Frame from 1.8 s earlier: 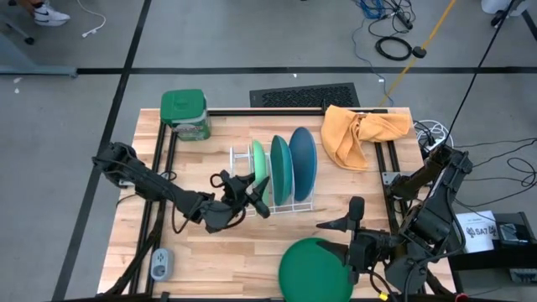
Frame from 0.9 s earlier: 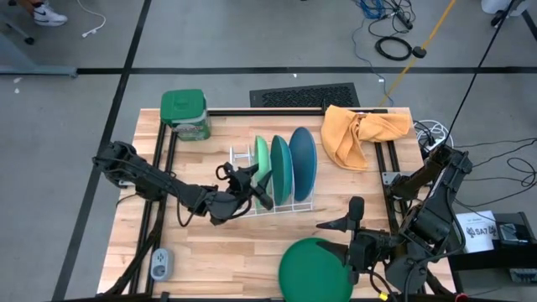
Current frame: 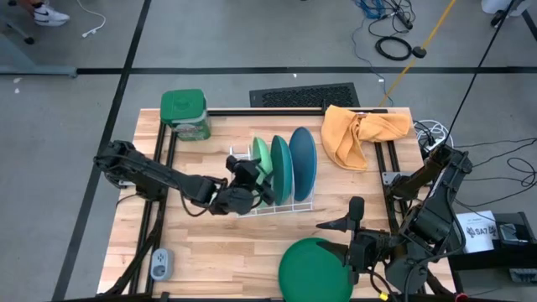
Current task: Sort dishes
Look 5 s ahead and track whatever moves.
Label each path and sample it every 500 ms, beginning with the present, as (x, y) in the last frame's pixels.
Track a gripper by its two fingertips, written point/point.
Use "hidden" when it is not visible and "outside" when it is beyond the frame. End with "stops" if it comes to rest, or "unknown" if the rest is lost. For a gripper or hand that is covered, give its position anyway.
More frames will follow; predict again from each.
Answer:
dark green plate: (315, 273) (315, 273) (315, 273) (316, 274) (317, 275) (320, 274) (318, 249) (321, 246) (310, 226) (282, 205) (249, 185)
robot's left gripper: (264, 157)/(276, 168) (261, 154)/(273, 165) (279, 189)/(285, 207) (278, 257)/(270, 269) (284, 262)/(273, 268) (292, 267)/(284, 271) (289, 268)/(288, 268) (298, 273)/(298, 273) (289, 268)/(289, 268) (279, 254)/(279, 254) (246, 235)/(246, 235)
robot's right gripper: (317, 241)/(317, 226) (317, 241)/(317, 226) (317, 241)/(317, 226) (316, 241)/(317, 226) (316, 241)/(317, 226) (316, 241)/(317, 226) (316, 241)/(317, 226) (316, 240)/(317, 225) (315, 243)/(316, 228) (326, 254)/(331, 238) (332, 255)/(337, 240)

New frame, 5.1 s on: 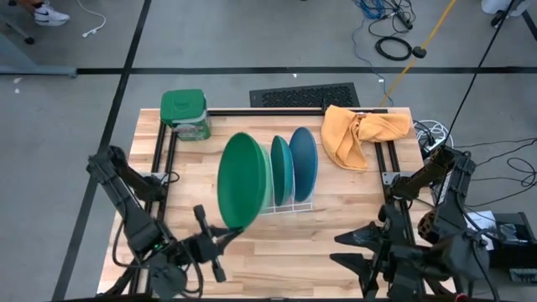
dark green plate: (242, 181) (240, 166) (239, 157) (239, 162) (239, 170) (240, 179) (241, 178) (243, 177) (243, 180) (241, 170) (242, 174)
robot's left gripper: (244, 230)/(244, 230) (237, 214)/(237, 214) (237, 189)/(237, 189) (239, 179)/(239, 179) (239, 177)/(242, 184) (237, 172)/(242, 181) (240, 167)/(245, 176) (239, 159)/(248, 172) (241, 165)/(247, 178) (238, 156)/(244, 164) (239, 158)/(247, 169)
robot's right gripper: (331, 256)/(336, 241) (330, 257)/(333, 242) (325, 258)/(327, 242) (318, 261)/(319, 247) (317, 261)/(318, 246) (317, 261)/(319, 246) (317, 265)/(318, 250) stops

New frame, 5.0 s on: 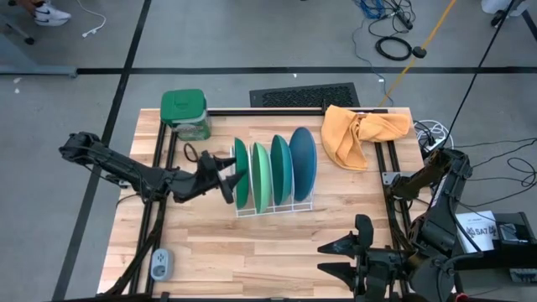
dark green plate: (242, 174) (243, 154) (243, 166) (243, 175) stops
robot's left gripper: (239, 158)/(247, 169) (240, 159)/(246, 174) (239, 160)/(246, 172) (240, 159)/(246, 172) (212, 154)/(216, 170) (212, 171)/(215, 188) (216, 178)/(218, 194) (218, 180)/(220, 188) (214, 181)/(214, 181) (208, 170)/(208, 170) (208, 168)/(208, 168)
robot's right gripper: (317, 265)/(318, 250) (314, 263)/(315, 248) (313, 261)/(313, 246) (313, 261)/(313, 246) (308, 261)/(306, 246) (328, 204)/(328, 189) (345, 183)/(347, 171) (343, 184)/(343, 178) (340, 186)/(340, 186) stops

